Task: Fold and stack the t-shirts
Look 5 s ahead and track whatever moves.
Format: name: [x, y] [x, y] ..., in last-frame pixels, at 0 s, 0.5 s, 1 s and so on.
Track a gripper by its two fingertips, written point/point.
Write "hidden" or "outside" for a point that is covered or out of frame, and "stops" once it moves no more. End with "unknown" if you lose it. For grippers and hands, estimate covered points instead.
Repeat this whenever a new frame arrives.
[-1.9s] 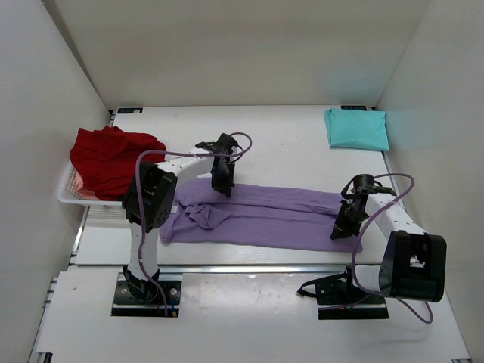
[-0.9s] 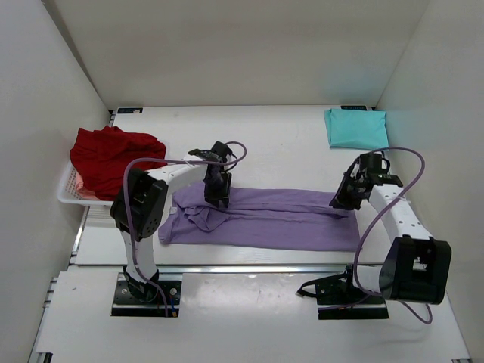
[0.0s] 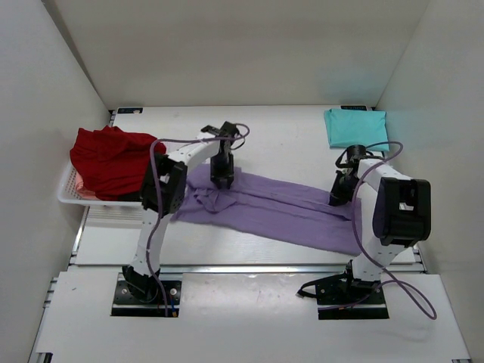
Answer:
purple t-shirt: [266, 208] [264, 197] [258, 192] [257, 190] [255, 187] [247, 185] stops
robot's left gripper: [220, 187]/[228, 187] [237, 159]/[239, 158] [243, 138]/[244, 138] [241, 145]/[243, 144] [230, 162]/[233, 161] [235, 152]/[237, 151] [221, 160]/[225, 158] [207, 159]/[213, 157] [200, 176]/[206, 174] [218, 226]/[230, 224] [231, 252]/[244, 250]
robot's right gripper: [329, 205]/[331, 206] [300, 221]/[302, 221] [285, 228]/[286, 228] [297, 214]/[299, 214] [289, 231]/[291, 232] [266, 235]/[267, 235] [282, 226]/[284, 226] [268, 221]/[270, 221] [256, 229]/[257, 229] [270, 208]/[278, 206] [286, 245]/[299, 243]

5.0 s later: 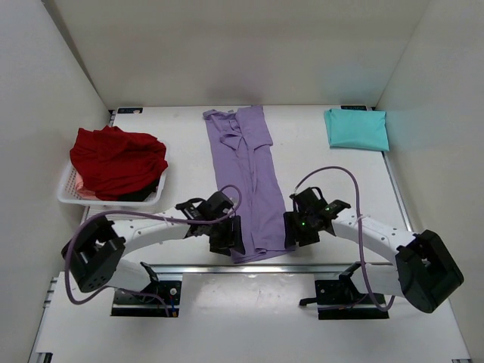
purple t-shirt: [250, 185] [250, 186] [248, 190] [247, 177] [247, 171] [247, 167] [247, 167] [247, 167] [244, 173] [241, 197] [241, 181]
robot's left gripper: [231, 253]/[244, 251] [232, 258]/[236, 257] [220, 271]/[220, 271] [219, 225]/[219, 225] [218, 187]/[218, 187] [203, 174]/[210, 171] [211, 215]/[220, 211] [222, 209]/[225, 207] [216, 208]/[216, 208] [210, 244]/[210, 244] [210, 176]/[210, 176]
robot's right gripper: [286, 246]/[299, 244] [286, 248]/[288, 248] [284, 266]/[286, 266] [282, 223]/[284, 223] [279, 187]/[280, 186] [280, 168]/[290, 168] [284, 210]/[294, 213] [271, 206]/[281, 209] [277, 203]/[278, 203] [278, 244]/[279, 244] [270, 167]/[271, 167]

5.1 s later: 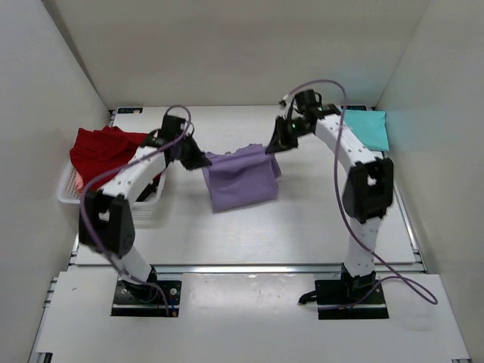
purple t-shirt: [241, 178] [238, 168] [238, 168] [233, 174] [233, 176] [233, 177] [263, 163] [306, 142] [337, 130] [351, 127] [358, 126]
robot's left gripper: [210, 164]/[210, 164] [200, 149]/[203, 144] [201, 159]/[204, 156] [192, 158]/[195, 154] [190, 162]/[193, 158] [189, 162]/[192, 159] [191, 162]/[194, 159] [199, 155]/[201, 152] [203, 152]/[205, 149] [206, 154]/[208, 151] [207, 152]/[209, 150]
robot's right gripper: [267, 153]/[268, 154] [268, 137]/[280, 139] [258, 148]/[275, 148] [236, 162]/[255, 158] [239, 168]/[260, 163] [246, 173]/[249, 173] [276, 156]/[281, 154] [320, 127]/[326, 127] [344, 117]/[350, 117] [366, 115]/[372, 114] [375, 116]/[381, 115]

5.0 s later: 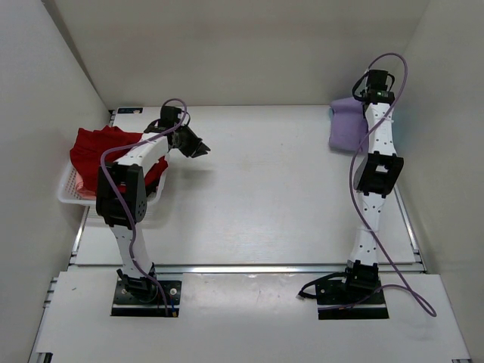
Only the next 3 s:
robot's left gripper: [207, 152]/[209, 150] [211, 150]/[213, 148] [215, 156]/[217, 154] [224, 168]/[226, 167] [211, 174]/[214, 173] [196, 183]/[200, 181] [190, 183]/[197, 180]
robot's right gripper: [375, 116]/[381, 115] [375, 91]/[405, 89] [354, 88]/[385, 83] [338, 126]/[345, 124] [360, 145]/[363, 146] [291, 214]/[292, 215] [248, 198]/[251, 199]

